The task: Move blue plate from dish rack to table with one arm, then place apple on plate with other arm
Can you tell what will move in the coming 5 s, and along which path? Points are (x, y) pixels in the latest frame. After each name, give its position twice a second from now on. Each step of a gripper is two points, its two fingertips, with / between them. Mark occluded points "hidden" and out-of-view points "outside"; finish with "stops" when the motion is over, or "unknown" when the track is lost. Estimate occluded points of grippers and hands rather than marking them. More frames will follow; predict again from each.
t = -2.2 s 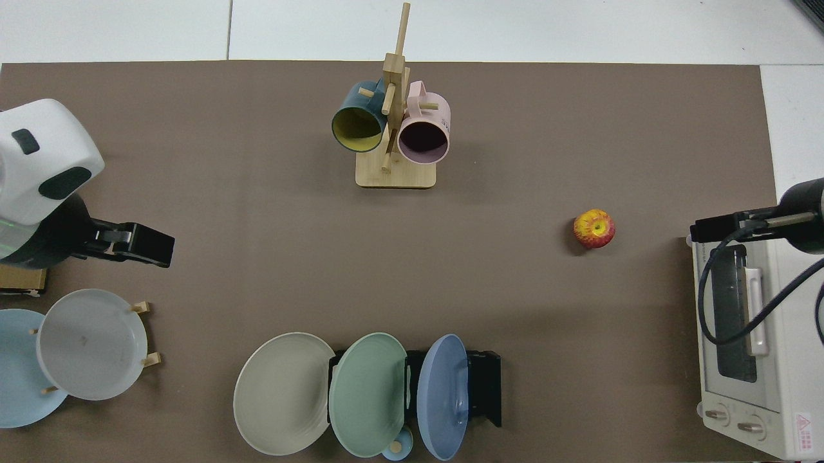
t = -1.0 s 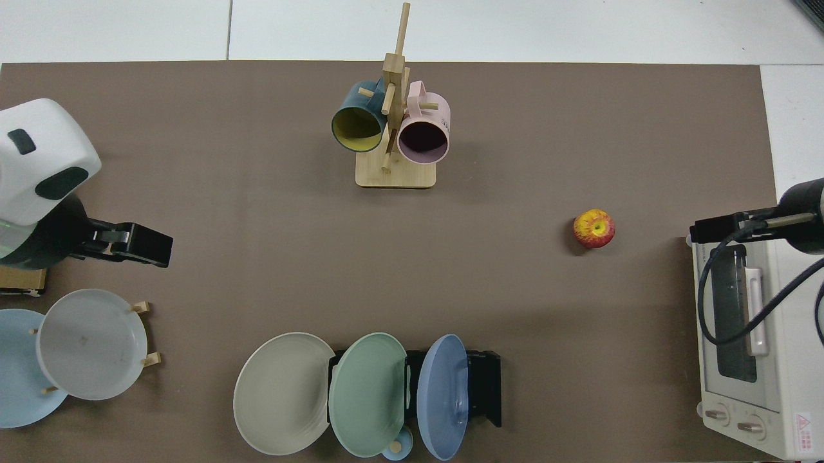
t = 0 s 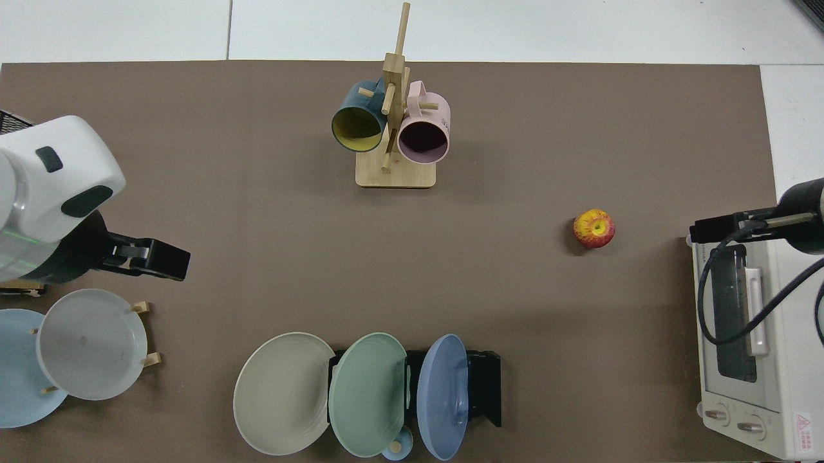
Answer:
blue plate: (443, 396) (443, 396) (443, 396) (443, 396) (443, 396) (443, 396) (445, 400) (436, 395) (409, 352) (381, 287) (378, 250)
robot's left gripper: (178, 271)/(102, 262) (272, 305)/(203, 290) (374, 343)/(310, 328) (436, 388)/(376, 373) (456, 401)/(400, 386) (469, 402)/(416, 389) (457, 395)/(437, 390) (432, 389)/(426, 388) (397, 344)/(392, 343) (347, 266)/(342, 266) (356, 238)/(352, 238)

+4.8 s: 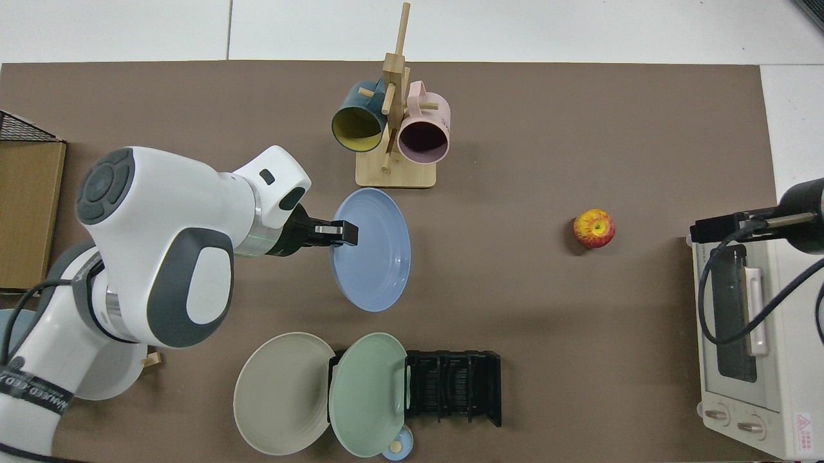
blue plate: (371, 250) (386, 251) (397, 259) (400, 256) (413, 257) stops
red-yellow apple: (594, 229) (594, 229) (594, 229) (594, 229) (594, 229) (594, 229) (594, 229) (594, 229) (594, 229) (580, 217) (532, 224)
robot's left gripper: (345, 240)/(341, 240) (360, 242)/(357, 242) (369, 253)/(366, 253) (376, 251)/(370, 253) (397, 229)/(366, 236) (393, 223)/(360, 226) (383, 216)/(346, 218) (381, 235)/(339, 237) (308, 268)/(253, 259) (239, 250)/(173, 236) (197, 229)/(127, 214)
robot's right gripper: (762, 229)/(697, 235) (762, 229)/(697, 235) (762, 229)/(697, 235) (755, 228)/(691, 236) (734, 214)/(672, 222) (648, 198)/(596, 204) (617, 205)/(571, 211) (612, 218)/(568, 224) (611, 223)/(577, 229) (596, 209)/(563, 215) (554, 209)/(516, 214)

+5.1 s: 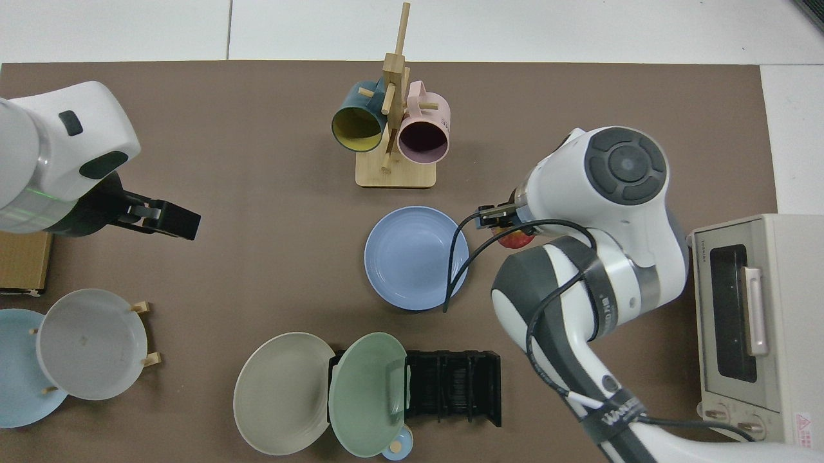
red-yellow apple: (516, 228) hidden (421, 266) hidden (413, 268) stops
robot's left gripper: (191, 231)/(121, 217) (177, 255)/(106, 242) (169, 266)/(98, 254) (164, 266)/(93, 255) (160, 257)/(87, 246) (155, 239)/(82, 231) (149, 236)/(75, 228) stops
robot's right gripper: (531, 218)/(492, 223) (451, 248)/(415, 252) (439, 257)/(404, 262) (436, 260)/(393, 266) (456, 238)/(408, 242) (604, 193)/(553, 197) (726, 201)/(669, 207) (776, 215)/(710, 224) (768, 215)/(702, 224) stops

